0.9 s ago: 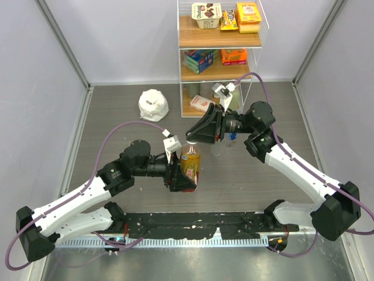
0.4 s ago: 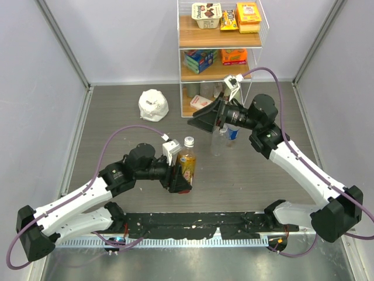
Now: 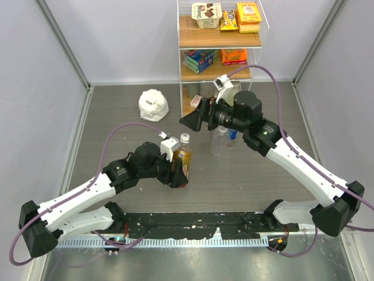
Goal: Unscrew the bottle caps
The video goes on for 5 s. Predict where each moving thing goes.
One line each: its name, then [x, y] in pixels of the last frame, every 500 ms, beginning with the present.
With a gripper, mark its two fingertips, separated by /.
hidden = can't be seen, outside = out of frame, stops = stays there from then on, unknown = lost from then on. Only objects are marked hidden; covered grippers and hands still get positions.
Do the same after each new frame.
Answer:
amber tea bottle: [183, 162] [182, 160] [182, 160] [185, 163] [185, 165] [172, 157] [168, 154] [170, 155] [178, 159] [181, 162] [181, 162]
white bottle cap: [185, 138] hidden hidden [185, 137] hidden hidden [182, 150] hidden hidden hidden hidden
robot's left gripper: [177, 173]/[187, 180] [176, 170]/[187, 176] [175, 170]/[186, 176] [181, 173]/[190, 180] [184, 176]/[191, 185] [169, 165]/[180, 172] [164, 164]/[176, 170] [165, 165]/[177, 171] [177, 168]/[187, 175] [180, 171]/[188, 179] [180, 170]/[189, 178]
robot's right gripper: [181, 120]/[195, 115] [177, 134]/[191, 130] [178, 135]/[184, 133] [184, 129]/[187, 126] [185, 120]/[189, 119] [188, 142]/[194, 142] [187, 142]/[202, 140] [183, 131]/[197, 124] [176, 143]/[181, 133] [175, 143]/[177, 137] [175, 145]/[177, 137]

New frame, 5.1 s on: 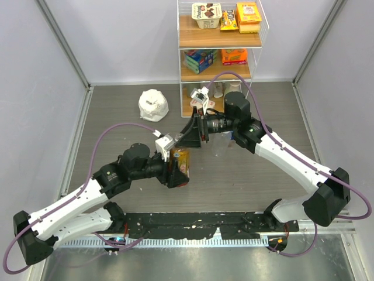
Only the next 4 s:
amber tea bottle: [181, 162] [179, 163] [182, 157] [187, 151] [193, 146] [193, 147] [195, 150] stops
robot's left gripper: [180, 170]/[189, 178] [180, 171]/[188, 179] [171, 163]/[185, 174] [151, 155]/[171, 160] [150, 155]/[170, 159] [153, 157]/[173, 161] [154, 157]/[174, 163] [149, 154]/[169, 157] [143, 149]/[164, 151]
robot's right gripper: [175, 145]/[176, 138] [175, 143]/[176, 139] [177, 141]/[179, 137] [182, 135]/[188, 131] [190, 129]/[196, 126] [190, 135]/[196, 132] [184, 134]/[200, 126] [181, 129]/[199, 119] [213, 105]/[232, 104]

